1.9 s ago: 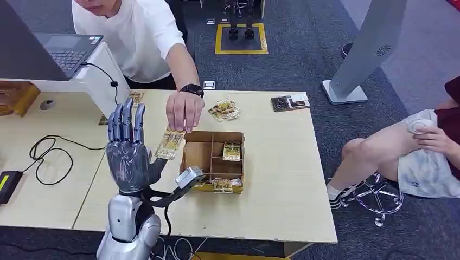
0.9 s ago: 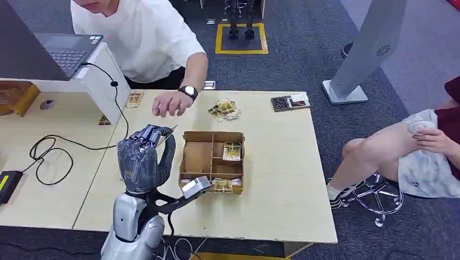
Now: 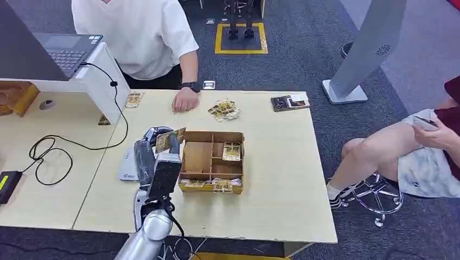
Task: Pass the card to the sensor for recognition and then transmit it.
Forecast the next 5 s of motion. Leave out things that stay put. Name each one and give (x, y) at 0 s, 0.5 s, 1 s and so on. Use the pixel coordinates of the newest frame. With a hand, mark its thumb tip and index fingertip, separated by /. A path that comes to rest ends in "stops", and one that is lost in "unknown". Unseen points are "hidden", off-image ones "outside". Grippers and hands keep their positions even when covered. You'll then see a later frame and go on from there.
gold printed card: (170, 140) (183, 147) (178, 144) (175, 144) (170, 143) (161, 140) (147, 139) (137, 146) (132, 152) hidden hidden
white and grey handheld device: (426, 124) (413, 130) (399, 133) (395, 137) (401, 140) (407, 151) (412, 166) (408, 173) (399, 173) (394, 172) (385, 176)
five-fingered robot hand: (173, 135)/(170, 130) (184, 142)/(182, 137) (179, 139)/(177, 134) (178, 139)/(176, 133) (173, 138)/(171, 132) (164, 135)/(162, 129) (149, 135)/(147, 130) (139, 141)/(137, 136) (135, 147)/(132, 143) (133, 151)/(130, 147) (134, 154)/(131, 150)
human hand with wristwatch on the right: (174, 106)/(175, 111) (174, 106)/(175, 112) (175, 106)/(175, 111) (175, 106)/(175, 111) (175, 106)/(176, 111) (175, 106)/(176, 111) (175, 106)/(176, 111) (175, 106)/(176, 111) (175, 106)/(176, 111) (170, 109)/(172, 115) (147, 124)/(152, 132)
bystander's hand: (433, 119)/(413, 127) (419, 127)/(401, 132) (400, 128)/(387, 135) (398, 134)/(384, 141) (404, 136)/(390, 145) (409, 145)/(396, 155) (413, 161)/(402, 172) (406, 167)/(399, 179) (398, 167)/(390, 179) (393, 167)/(382, 176) (384, 171)/(378, 181)

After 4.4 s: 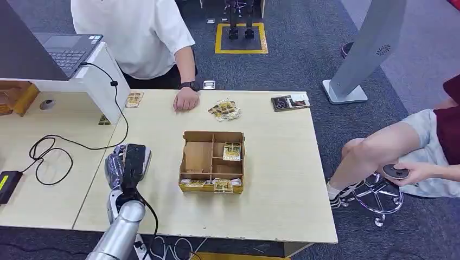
gold printed card: hidden hidden (138, 162) (131, 160) (123, 157) (115, 148) (113, 133) (134, 114) (154, 111) (160, 112) hidden
light grey card reader: (134, 164) (135, 164) (136, 164) (139, 163) (144, 163) (144, 163) (144, 163) (144, 163) (144, 163) hidden hidden
white and grey handheld device: (395, 172) (387, 175) (378, 179) (374, 183) (370, 187) (380, 164) (384, 126) (364, 117) (361, 117) (369, 121) (385, 125)
five-fingered robot hand: (133, 151)/(129, 147) (134, 154)/(130, 149) (135, 157)/(131, 152) (130, 156)/(125, 152) (124, 154)/(117, 150) (122, 145)/(116, 140) (123, 129)/(118, 124) (142, 114)/(139, 109) (161, 114)/(158, 107) (168, 120)/(161, 104) (175, 131)/(159, 92)
human hand with wristwatch on the right: (175, 106)/(176, 111) (151, 121)/(156, 128) (128, 136)/(136, 145) (129, 139)/(136, 149) (137, 139)/(142, 149) (141, 116)/(148, 121) (131, 96)/(138, 108) (139, 98)/(144, 107) (150, 105)/(157, 112) (156, 103)/(161, 109) (149, 89)/(152, 96)
bystander's hand: (395, 167)/(383, 175) (386, 170)/(379, 180) (377, 173)/(375, 185) (372, 177)/(370, 189) (367, 180)/(365, 193) (378, 160)/(376, 171) (385, 128)/(378, 131) (370, 120)/(359, 121) (367, 119)/(355, 120) (374, 122)/(362, 124) (389, 126)/(377, 128)

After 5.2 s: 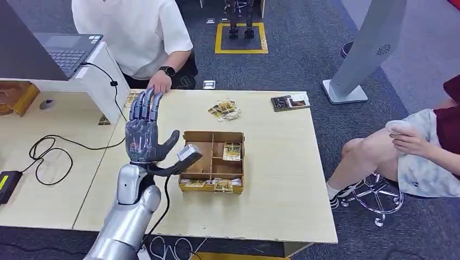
black smartphone: hidden hidden hidden hidden hidden hidden (24, 22) (38, 12) (46, 13) (49, 17) (49, 18)
white and grey handheld device: (398, 127) (415, 129) (424, 129) (422, 131) (412, 129) (407, 126) (405, 126) (401, 129) (398, 132) (400, 133) (408, 129)
five-fingered robot hand: (177, 131)/(160, 93) (177, 139)/(155, 103) (181, 156)/(172, 123) (187, 171)/(186, 142) (200, 185)/(207, 158) (211, 192)/(223, 164) (218, 192)/(229, 163) (217, 190)/(229, 162) (210, 182)/(218, 151) (205, 180)/(213, 149) (206, 181)/(214, 151)
human hand with wristwatch on the right: (147, 89)/(150, 96) (135, 93)/(138, 99) (133, 96)/(136, 104) (130, 97)/(133, 106) (130, 93)/(131, 107) (130, 90)/(131, 107) stops
human hand on the left: outside outside outside outside outside outside (17, 12)/(22, 23) (35, 7)/(31, 13) (42, 9)/(36, 14) (44, 12)/(39, 17) (45, 14)/(40, 19)
bystander's hand: (402, 129)/(391, 129) (418, 130)/(407, 127) (427, 129)/(417, 127) (424, 131)/(414, 127) (413, 129)/(403, 126) (407, 127)/(397, 124) (406, 126)/(396, 124) (402, 129)/(391, 127) (400, 132)/(389, 130) (402, 133)/(391, 132) (411, 130)/(400, 129)

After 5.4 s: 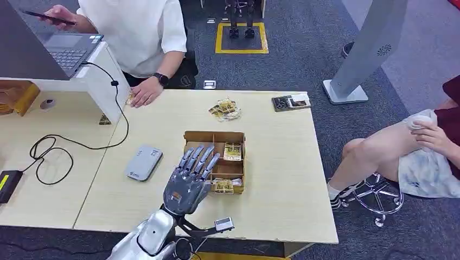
white and grey handheld device: (420, 123) (420, 131) (424, 136) (422, 137) (414, 136) (409, 130) (402, 123) (397, 120) (396, 118) stops
five-fingered robot hand: (211, 184)/(218, 154) (209, 175)/(211, 145) (200, 182)/(206, 154) (199, 194)/(209, 169) (204, 202)/(217, 178) (211, 204)/(227, 180) (220, 202)/(237, 178) (227, 200)/(245, 176) (232, 200)/(251, 175) (237, 200)/(256, 174) (239, 198)/(259, 172)
human hand with wristwatch on the right: (131, 89)/(131, 106) (140, 89)/(142, 101) (188, 95)/(194, 98) (215, 99)/(225, 100) (215, 101)/(227, 103) (215, 101)/(228, 102) (205, 99)/(214, 100) (194, 102)/(201, 104) (187, 110)/(193, 114) (183, 114)/(188, 120) (183, 114)/(188, 120)
bystander's hand: (423, 125)/(413, 122) (422, 132)/(412, 130) (425, 137)/(415, 133) (423, 138)/(412, 134) (416, 136)/(405, 133) (411, 129)/(400, 125) (403, 122)/(393, 119) (398, 119)/(387, 117) (397, 118)/(385, 115) stops

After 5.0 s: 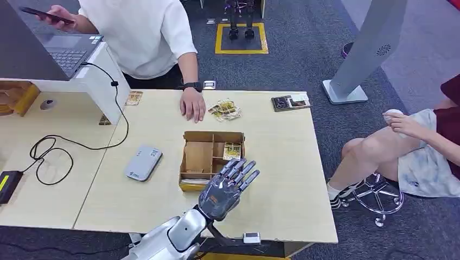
black smartphone: (47, 15) (47, 15) (47, 15) (47, 15) (47, 14) (47, 15) (48, 15) (47, 13) (40, 8) (33, 4) (34, 1)
white and grey handheld device: (394, 117) (391, 118) (388, 120) (388, 122) (390, 124) (392, 123) (396, 120) (396, 121) (392, 124) (389, 127) (389, 127)
five-fingered robot hand: (239, 198)/(259, 172) (239, 198)/(258, 171) (237, 194)/(254, 169) (234, 191)/(247, 173) (231, 190)/(239, 182) (231, 192)/(239, 186) (235, 194)/(245, 183) (240, 192)/(251, 173) (236, 194)/(248, 170) (231, 195)/(245, 167) (229, 194)/(245, 173)
human hand with wristwatch on the right: (183, 114)/(188, 120) (183, 114)/(188, 120) (183, 114)/(188, 120) (183, 114)/(188, 120) (183, 114)/(188, 120) (183, 114)/(188, 120) (183, 114)/(188, 120) (183, 125)/(188, 131) (183, 151)/(189, 159) (183, 178)/(189, 187) (180, 160)/(192, 168)
human hand on the left: (47, 12)/(38, 17) (47, 12)/(37, 17) (47, 12)/(38, 17) (48, 12)/(38, 17) (49, 11)/(37, 17) (48, 12)/(38, 17) (49, 12)/(40, 17) (48, 10)/(39, 15) (41, 6)/(33, 10) (34, 1)/(27, 5) (36, 0)/(27, 3)
bystander's hand: (395, 116)/(383, 114) (393, 118)/(381, 115) (391, 120)/(379, 119) (391, 122)/(379, 122) (393, 124)/(382, 125) (395, 123)/(385, 124) (400, 121)/(390, 120) (400, 122)/(389, 119) (396, 124)/(384, 122) (392, 126)/(379, 124) (392, 126)/(380, 124)

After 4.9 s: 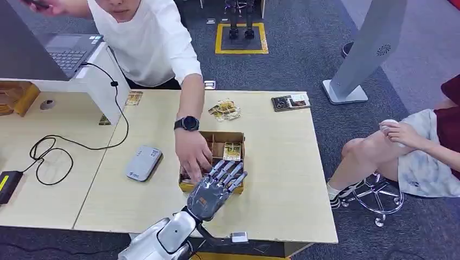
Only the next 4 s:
black smartphone: (33, 1) (39, 1) (46, 0) (47, 0) (46, 0) (42, 3) (36, 8) (44, 18) (53, 28)
white and grey handheld device: (390, 126) (387, 128) (388, 129) (391, 127) (391, 129) (394, 126) (400, 120) (391, 117) (381, 116)
five-fingered robot hand: (229, 194)/(246, 173) (227, 193)/(243, 173) (222, 188)/(236, 166) (225, 192)/(241, 173) (225, 192)/(236, 182) (225, 191)/(233, 184) (226, 189)/(233, 182) (215, 170)/(220, 163) (204, 151)/(206, 144)
human hand with wristwatch on the right: (182, 173)/(196, 183) (171, 106)/(175, 107) (174, 105)/(177, 108) (174, 105)/(177, 108) (174, 105)/(177, 108) (175, 101)/(178, 104) (176, 93)/(179, 99) (180, 100)/(180, 106) (184, 108)/(181, 115)
human hand on the left: (34, 0)/(26, 4) (42, 0)/(32, 2) (52, 0)/(40, 3) (54, 0)/(41, 3) (53, 0)/(40, 3) (50, 1)/(38, 6) (45, 3)/(33, 11) (50, 10)/(42, 19) (56, 17)/(52, 26)
bystander's hand: (392, 126)/(380, 124) (391, 127)/(379, 126) (391, 129)/(379, 128) (393, 127)/(382, 127) (393, 129)/(382, 129) (397, 126)/(386, 126) (403, 121)/(392, 120) (395, 118)/(383, 118) (385, 116)/(373, 117)

